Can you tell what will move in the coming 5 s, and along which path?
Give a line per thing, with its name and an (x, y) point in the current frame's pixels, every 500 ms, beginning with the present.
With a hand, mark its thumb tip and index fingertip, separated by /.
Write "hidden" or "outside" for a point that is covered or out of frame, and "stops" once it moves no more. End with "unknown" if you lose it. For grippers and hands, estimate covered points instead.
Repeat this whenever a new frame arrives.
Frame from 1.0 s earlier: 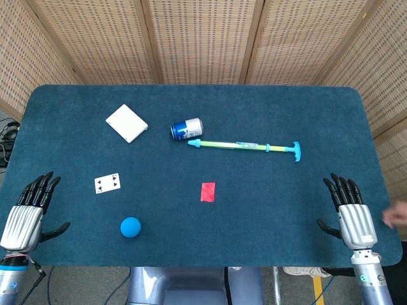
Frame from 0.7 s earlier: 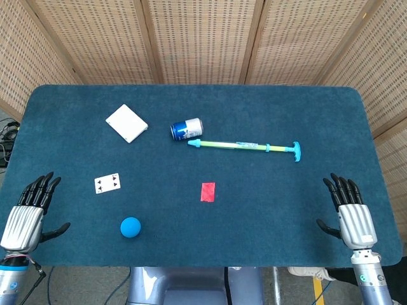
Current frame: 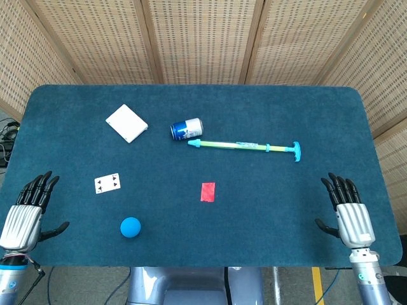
left robot hand: (69, 223)/(58, 177) (66, 220)/(54, 174) (63, 217)/(49, 170) (60, 215)/(45, 168) (59, 214)/(44, 168) (60, 214)/(45, 168) stops
right robot hand: (315, 220)/(321, 179) (289, 214)/(292, 172) (246, 203)/(242, 160) (214, 201)/(209, 160) (204, 202)/(199, 164) (205, 203)/(200, 167) (206, 204)/(201, 168) (205, 197)/(199, 165) (206, 190)/(198, 163) (204, 200)/(198, 168) (205, 203)/(200, 169)

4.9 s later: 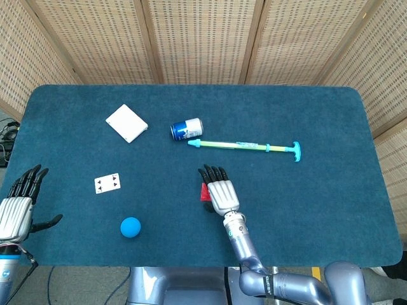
red piece of tape: (207, 192) (207, 192) (208, 190) (208, 190) (208, 190) (208, 190) (208, 190) (207, 189) (203, 187) (199, 180) (203, 163)
right robot hand: (205, 204)/(198, 169) (207, 202)/(203, 168) (208, 198)/(203, 174) (209, 198)/(207, 189) (209, 198)/(209, 192) (209, 198)/(210, 194) (209, 197)/(210, 193) (207, 195)/(209, 192) (205, 188)/(205, 185) (200, 178)/(201, 176) (207, 163)/(207, 160)

